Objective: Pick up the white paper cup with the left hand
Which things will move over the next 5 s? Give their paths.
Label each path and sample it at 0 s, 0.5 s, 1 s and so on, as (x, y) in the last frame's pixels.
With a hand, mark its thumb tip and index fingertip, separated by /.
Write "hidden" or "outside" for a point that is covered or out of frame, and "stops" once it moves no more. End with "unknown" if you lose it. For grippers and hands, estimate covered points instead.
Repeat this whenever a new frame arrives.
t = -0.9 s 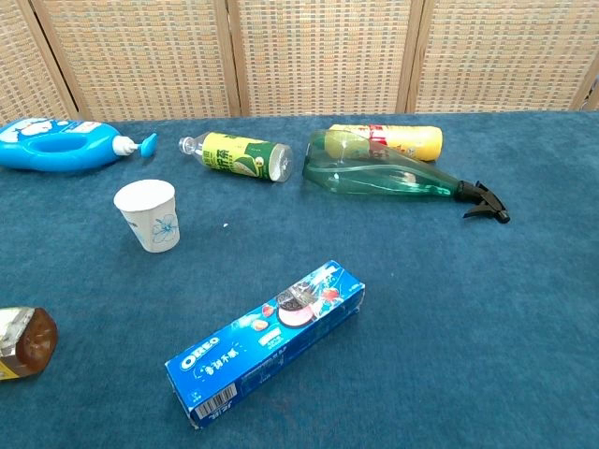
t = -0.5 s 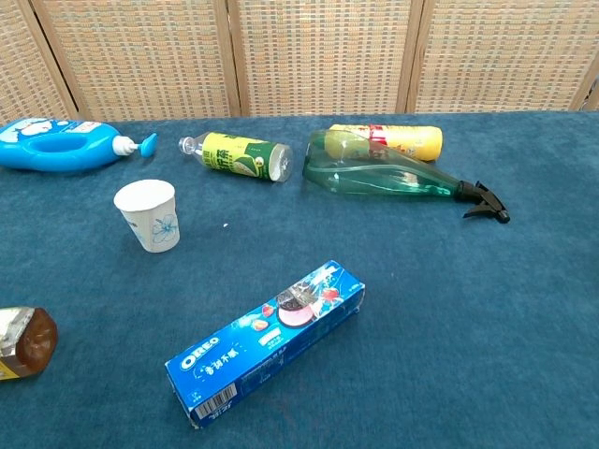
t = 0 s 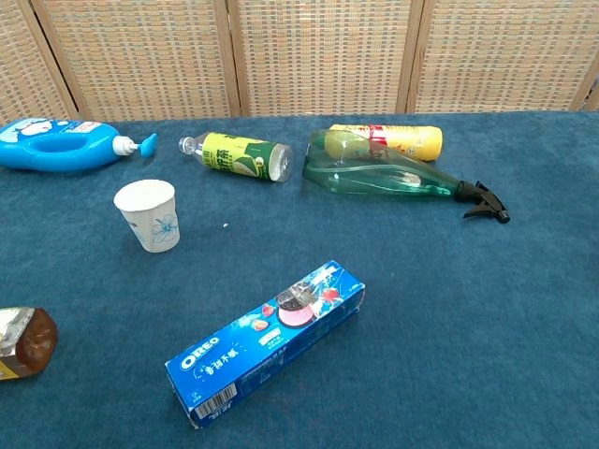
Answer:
white paper cup: (150, 215) (150, 215) (150, 215) (150, 216) (153, 213) (165, 198) (150, 217) (120, 227) (114, 242) (109, 271) (108, 264)
left robot hand: outside (0, 176)/(19, 107) (92, 212)/(129, 143) (132, 230)/(162, 173) (152, 224)/(167, 184) (164, 209)/(169, 167) (147, 231)/(157, 194) (117, 247)/(134, 206) (123, 215)/(131, 152) (133, 248)/(153, 204) (134, 264)/(152, 225)

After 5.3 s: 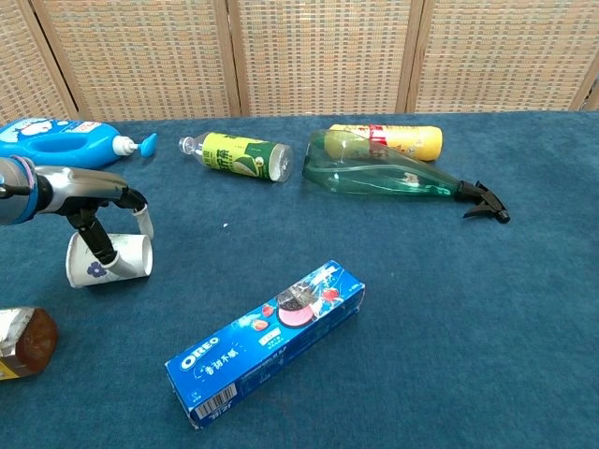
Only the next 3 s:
white paper cup: (108, 259) (105, 254) (127, 227) (159, 196) (159, 218) (153, 231) (139, 228)
left robot hand: (135, 274)/(151, 238) (141, 265)/(151, 240) (158, 232)/(167, 205) (176, 195)/(185, 163) (167, 211)/(175, 181) (148, 222)/(159, 192) (113, 219)/(128, 183)

